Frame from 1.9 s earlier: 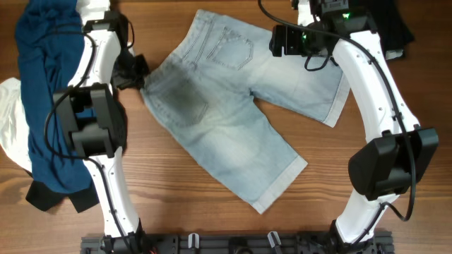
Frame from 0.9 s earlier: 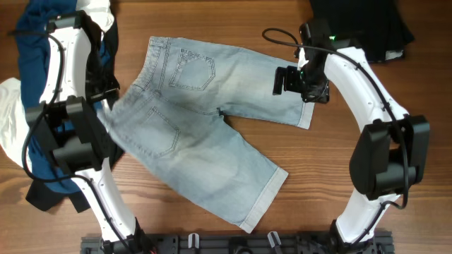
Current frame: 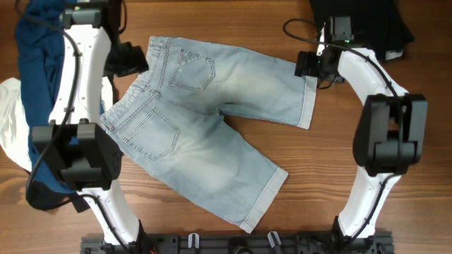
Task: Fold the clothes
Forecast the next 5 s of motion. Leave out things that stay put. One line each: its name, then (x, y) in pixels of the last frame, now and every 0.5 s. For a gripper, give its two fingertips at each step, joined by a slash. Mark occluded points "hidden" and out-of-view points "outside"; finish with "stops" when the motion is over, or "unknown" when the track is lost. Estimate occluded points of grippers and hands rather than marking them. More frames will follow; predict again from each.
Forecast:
light blue denim shorts: (206, 123) (212, 117) (217, 111) (220, 108) (220, 109) (220, 110) (220, 110) (218, 106) (213, 97) stops
robot's left gripper: (104, 82)/(139, 73) (110, 78)/(146, 70) (111, 71)/(146, 62) (111, 58)/(146, 48) (126, 12)/(160, 10) (148, 41)/(176, 41) (158, 40)/(170, 40) (158, 39)/(158, 39) (122, 50)/(150, 46) (91, 54)/(130, 40) (108, 124)/(135, 95)
robot's right gripper: (296, 69)/(323, 74) (303, 68)/(304, 68) (305, 31)/(306, 31) (301, 20)/(314, 23) (297, 31)/(327, 36) (281, 29)/(313, 31) (282, 30)/(314, 32) (282, 31)/(314, 33) (282, 30)/(314, 33) (312, 52)/(348, 73) (280, 113)/(310, 136)

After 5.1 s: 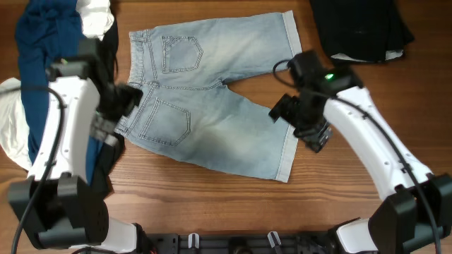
light blue denim shorts: (212, 95) (212, 95) (212, 95) (212, 95) (212, 95) (211, 97) (205, 102) (205, 101) (202, 90) (203, 85) (205, 83)
robot's left gripper: (117, 139)/(136, 108) (138, 162)/(145, 131) (128, 141)/(130, 134) (130, 137)/(130, 137) (130, 138)/(130, 137) (131, 141)/(131, 141) (128, 160)/(128, 159) (125, 159)/(125, 159) (121, 99)/(121, 99) (118, 71)/(119, 70) (120, 63)/(120, 63)
robot's right gripper: (276, 122)/(305, 145) (275, 137)/(302, 160) (275, 137)/(302, 158) (263, 155)/(294, 170) (269, 173)/(294, 185) (280, 174)/(281, 175) (309, 150)/(309, 150) (313, 134)/(314, 134) (291, 76)/(292, 76) (284, 64)/(285, 65) (282, 60)/(283, 61)

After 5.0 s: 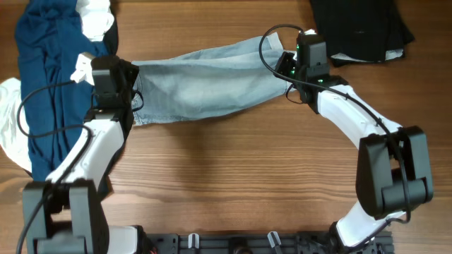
robot's left gripper: (120, 63)/(120, 63) (110, 77)/(121, 48) (116, 85)/(136, 60) (139, 95)/(156, 82) (167, 103)/(167, 103) (167, 104)/(167, 104) (163, 106)/(165, 104) (140, 100)/(166, 83) (118, 101)/(139, 82) (118, 111)/(141, 99) (121, 107)/(143, 98)
robot's right gripper: (282, 60)/(283, 61) (267, 43)/(294, 54) (262, 56)/(291, 58) (237, 76)/(264, 64) (211, 112)/(228, 97) (240, 95)/(259, 86) (264, 85)/(285, 80) (264, 63)/(289, 57) (265, 70)/(286, 64) stops

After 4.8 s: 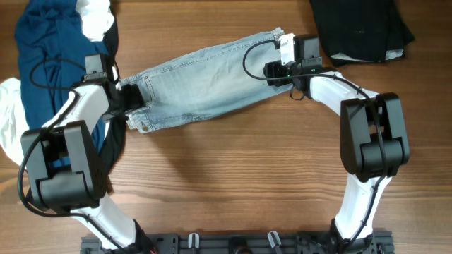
light blue denim shorts: (207, 83) (207, 83) (207, 83) (209, 82) (211, 82) (206, 86) (194, 84) (189, 82) (190, 73) (194, 71) (208, 71)
robot's left gripper: (118, 112)/(141, 102) (120, 107)/(142, 99) (120, 108)/(143, 100) (129, 108)/(151, 100) (146, 101)/(147, 100) (136, 98)/(138, 97) (116, 79)/(118, 79) (116, 75)/(118, 74) (121, 49)/(123, 49) (134, 45)/(136, 46) (163, 44)/(165, 44)
robot's right gripper: (265, 70)/(286, 64) (265, 71)/(286, 65) (265, 71)/(286, 65) (265, 71)/(286, 65) (266, 72)/(287, 66) (259, 79)/(281, 76) (263, 84)/(264, 84) (254, 75)/(254, 75) stops

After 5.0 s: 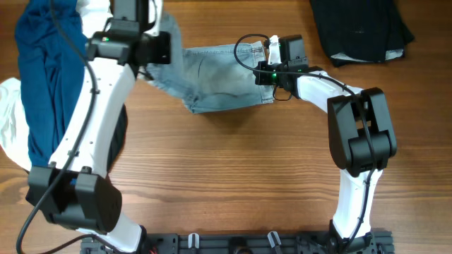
light blue denim shorts: (208, 71) (227, 73) (232, 75) (235, 76) stops
robot's left gripper: (163, 44)/(165, 44) (220, 54)/(221, 54) (229, 59)/(231, 59) (221, 58)/(252, 56) (240, 51)/(270, 48) (193, 60)/(222, 52) (153, 72)/(185, 64) (150, 74)/(183, 67) stops
robot's right gripper: (255, 72)/(256, 72) (255, 72)/(256, 72) (269, 65)/(269, 65) (309, 29)/(310, 30) (309, 31)/(311, 31) (290, 56)/(315, 62) (274, 75)/(295, 82) (260, 76)/(277, 82) (275, 83)/(297, 97) (274, 72)/(296, 86) (265, 73)/(286, 85)

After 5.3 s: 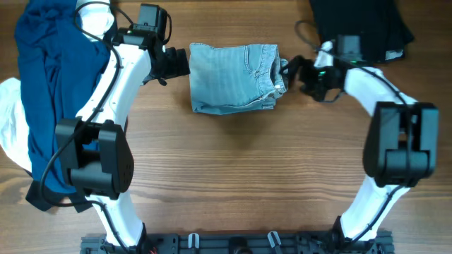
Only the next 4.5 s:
light blue denim shorts: (235, 78) (235, 78) (235, 78) (235, 78) (227, 79) (213, 80) (220, 79) (245, 78) (251, 76) (251, 76)
robot's right gripper: (283, 71)/(302, 86) (280, 66)/(294, 80) (268, 72)/(280, 84) (283, 70)/(288, 83) (259, 74)/(267, 84) (246, 81)/(253, 85) (241, 83)/(241, 83) (282, 86)/(283, 86) (284, 77)/(286, 78) (284, 83)/(286, 83)

